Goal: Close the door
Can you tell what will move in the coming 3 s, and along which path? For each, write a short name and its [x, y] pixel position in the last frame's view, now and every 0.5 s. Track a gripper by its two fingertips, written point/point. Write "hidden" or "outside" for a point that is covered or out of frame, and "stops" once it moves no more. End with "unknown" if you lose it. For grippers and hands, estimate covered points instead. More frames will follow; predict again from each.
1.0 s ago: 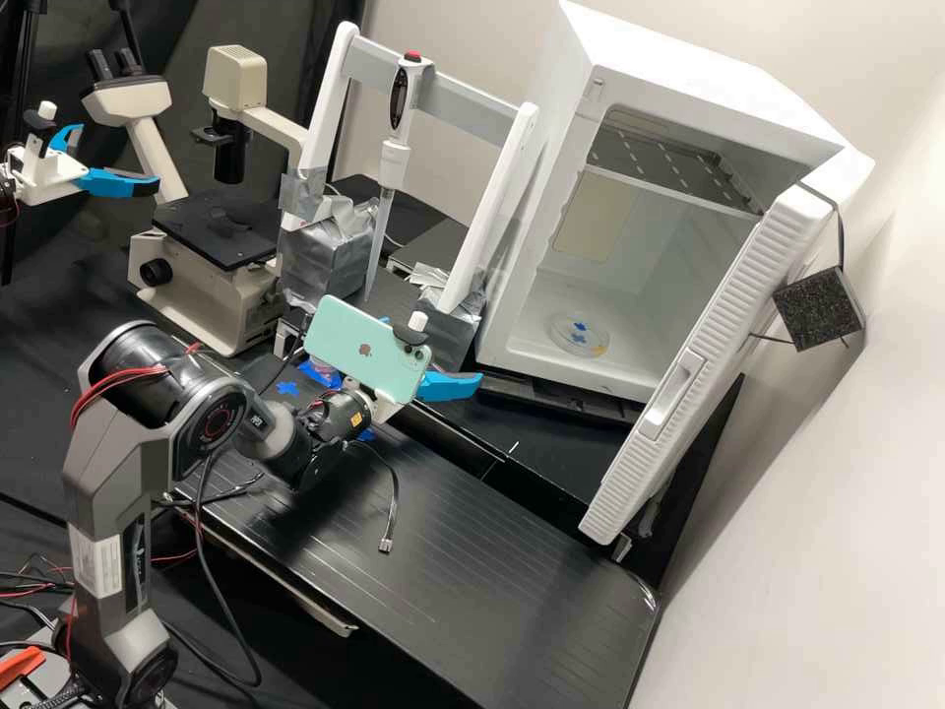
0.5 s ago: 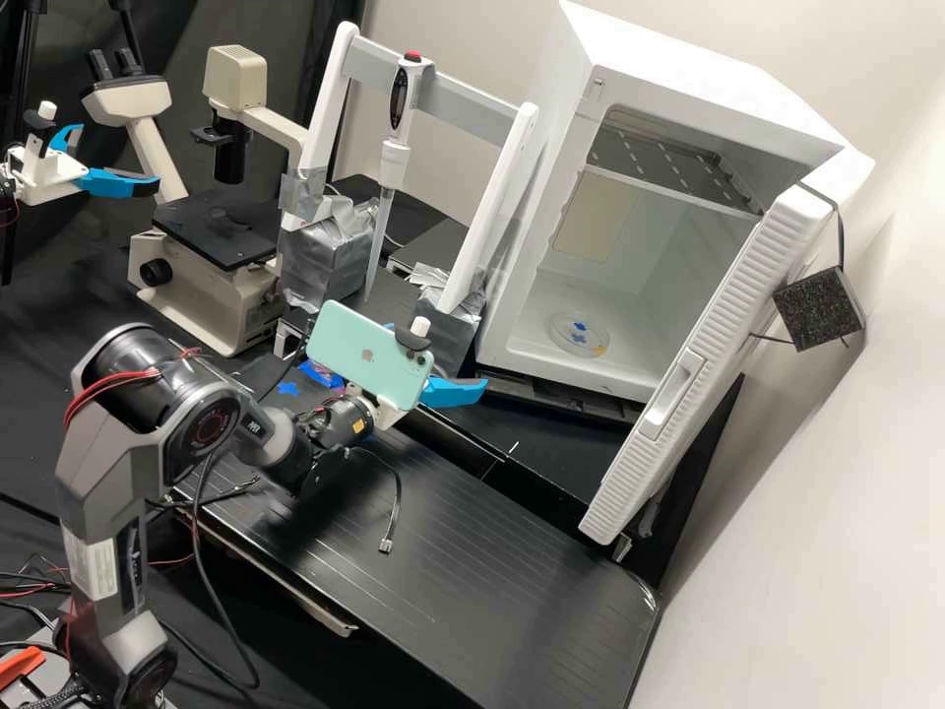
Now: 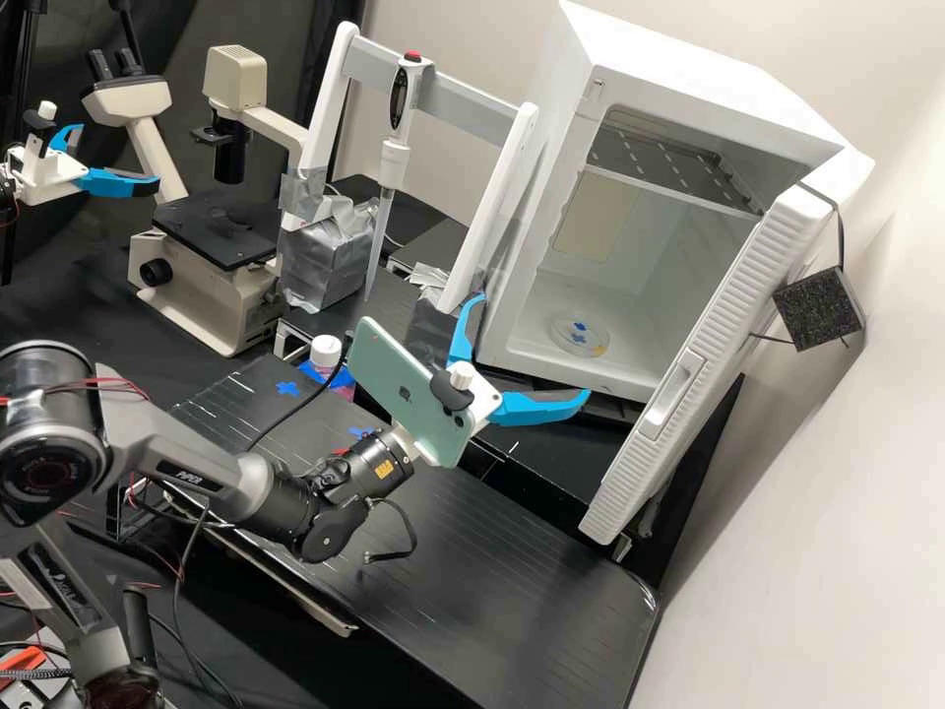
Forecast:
white incubator door: [729, 341] [729, 341] [723, 339] [717, 336] [684, 297] [657, 256] [657, 256]
robot's right gripper: [581, 401]/[464, 295] [662, 470]/[553, 337] [698, 500]/[597, 371] [677, 487]/[577, 360] [589, 403]/[479, 300] [546, 330]/[421, 254] [545, 349]/[426, 266]

